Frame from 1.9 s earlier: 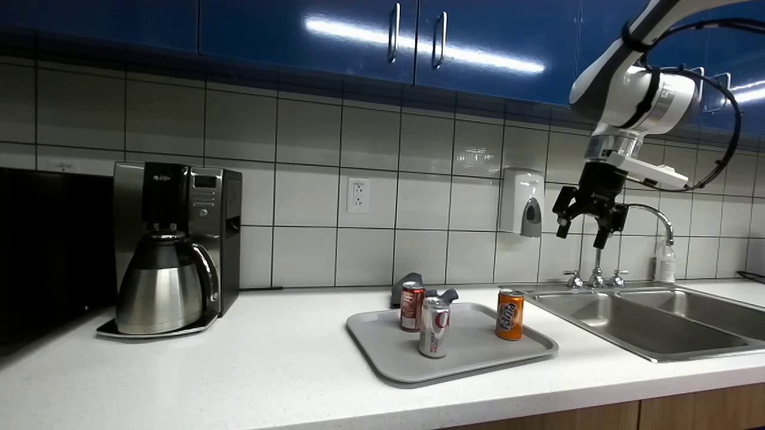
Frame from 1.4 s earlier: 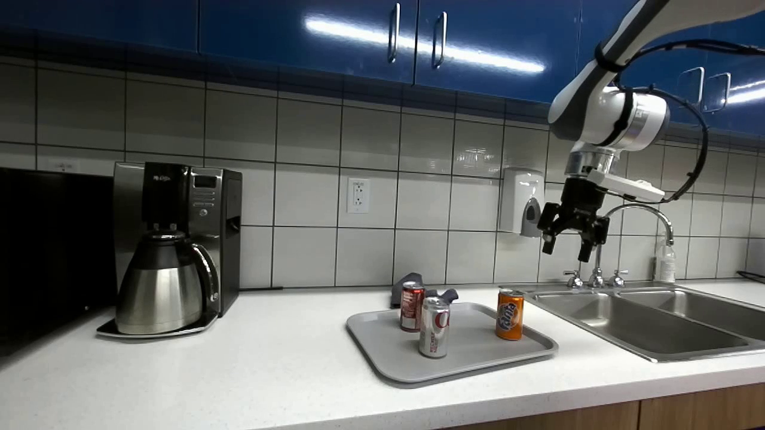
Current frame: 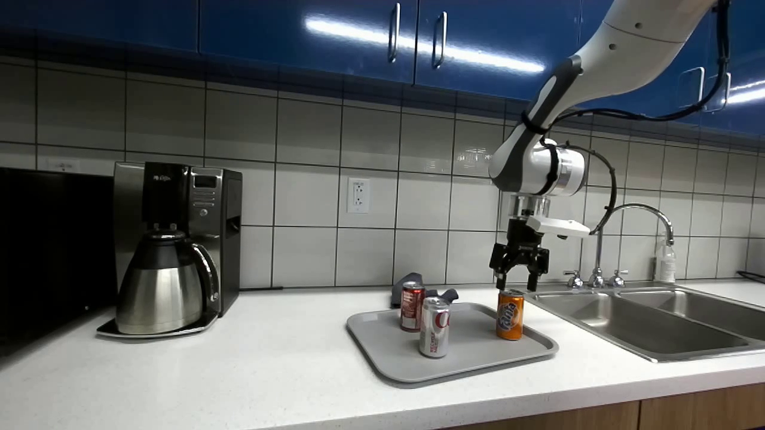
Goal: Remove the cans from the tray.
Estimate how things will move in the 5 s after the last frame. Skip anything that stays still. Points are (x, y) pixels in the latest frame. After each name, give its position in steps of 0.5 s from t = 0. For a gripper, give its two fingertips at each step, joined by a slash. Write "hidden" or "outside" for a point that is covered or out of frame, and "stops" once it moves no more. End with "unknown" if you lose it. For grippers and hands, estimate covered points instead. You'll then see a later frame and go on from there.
orange Fanta can: (509, 315) (509, 315) (509, 315) (509, 315) (509, 315) (514, 309) (533, 290) (546, 300) (560, 310) (568, 316) (569, 319)
gripper: (530, 290)/(503, 290) (529, 299)/(503, 301) (524, 304)/(498, 307) (522, 309)/(496, 312) (518, 314)/(500, 316) (521, 309)/(503, 311) (544, 290)/(525, 290) (573, 293)/(552, 294) (578, 311)/(557, 311) (579, 316)/(557, 316) (584, 308)/(551, 308)

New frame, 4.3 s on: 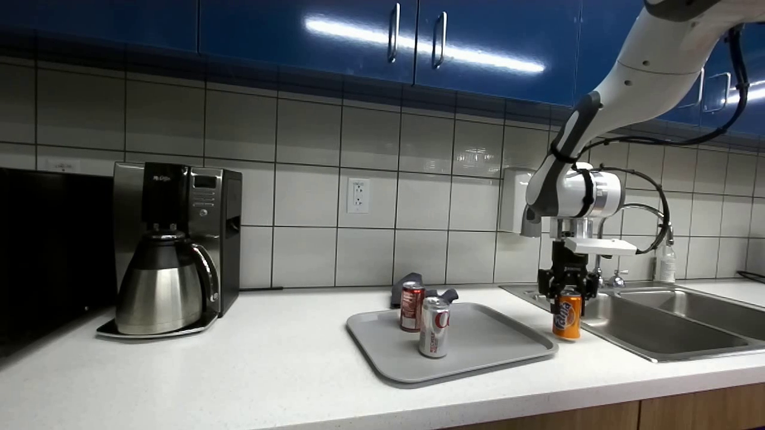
gripper: (579, 315)/(557, 315) (582, 315)/(554, 314) (581, 298)/(549, 297) (573, 280)/(541, 280) (549, 278)/(519, 278) (522, 282)/(494, 282) (511, 284)/(483, 285) (511, 284)/(483, 285) (508, 284)/(480, 285) (483, 284)/(453, 285) (457, 283)/(426, 284)

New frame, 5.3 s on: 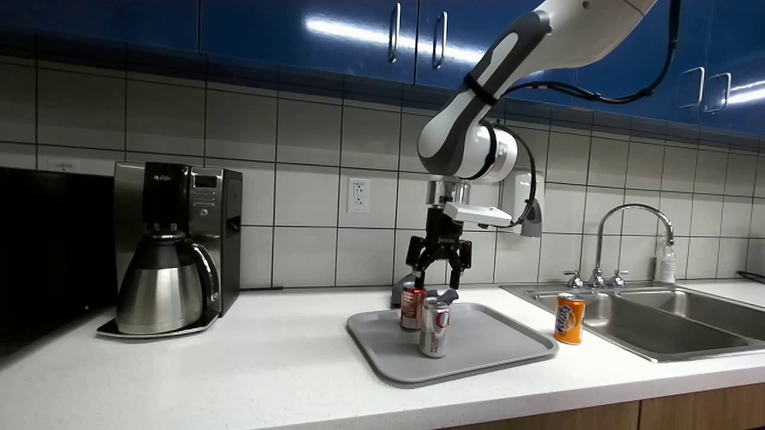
silver Diet Coke can: (434, 327) (434, 327) (434, 327) (434, 327) (434, 327) (434, 327) (434, 327) (432, 327) (426, 323) (392, 305) (361, 301)
gripper: (452, 288)/(421, 290) (452, 295)/(422, 298) (453, 299)/(424, 304) (452, 302)/(423, 309) (451, 311)/(422, 318) (451, 314)/(423, 323) (450, 317)/(422, 325) (445, 322)/(426, 328) (439, 318)/(421, 323) (405, 299)/(387, 305) (371, 293)/(356, 299)

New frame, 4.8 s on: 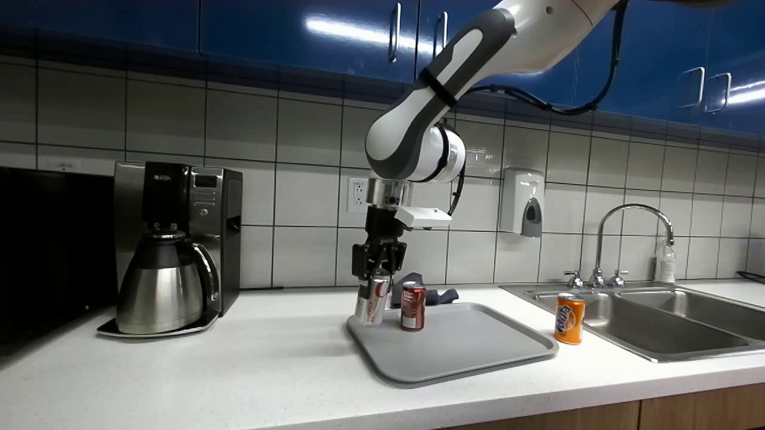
silver Diet Coke can: (372, 296) (348, 309) (344, 322) (341, 331) stops
gripper: (384, 292)/(367, 298) (358, 301)/(343, 308) (351, 316)/(338, 326) (351, 320)/(338, 330) (353, 319)/(339, 331) (354, 307)/(336, 321) (351, 289)/(332, 302) (366, 266)/(347, 276) (397, 262)/(378, 270) (414, 262)/(391, 269) (421, 269)/(396, 276)

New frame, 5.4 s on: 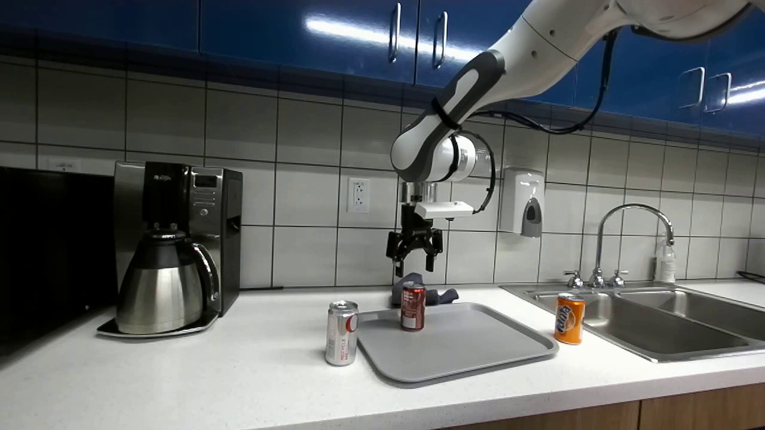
red Coca-Cola can: (412, 307) (412, 307) (412, 307) (413, 307) (413, 307) (406, 302) (387, 285) (365, 276) (345, 279) (333, 290) (326, 303)
gripper: (428, 271)/(401, 277) (431, 283)/(405, 290) (430, 290)/(403, 297) (429, 298)/(403, 305) (425, 303)/(405, 309) (420, 303)/(402, 307) (395, 283)/(377, 286) (376, 274)/(357, 277) (356, 276)/(337, 280) (342, 286)/(324, 290) (336, 302)/(318, 308)

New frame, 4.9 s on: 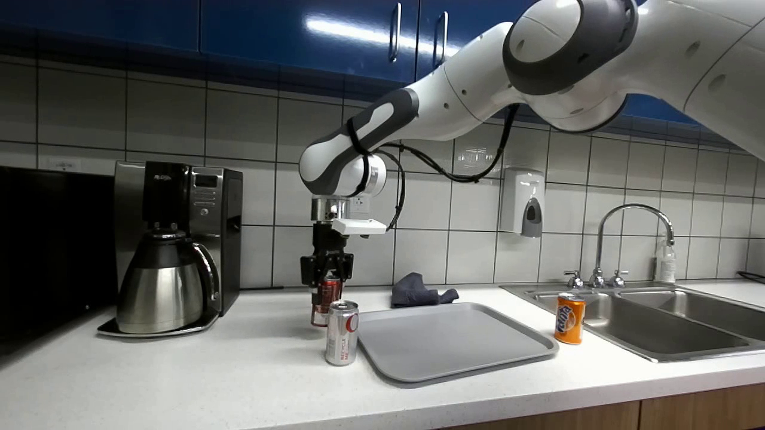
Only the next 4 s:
gripper: (336, 299)/(319, 304) (335, 305)/(318, 311) (336, 308)/(319, 315) (338, 302)/(316, 311) (338, 282)/(315, 290) (347, 268)/(324, 272) (381, 269)/(359, 273) (422, 277)/(401, 280) (458, 282)/(436, 285)

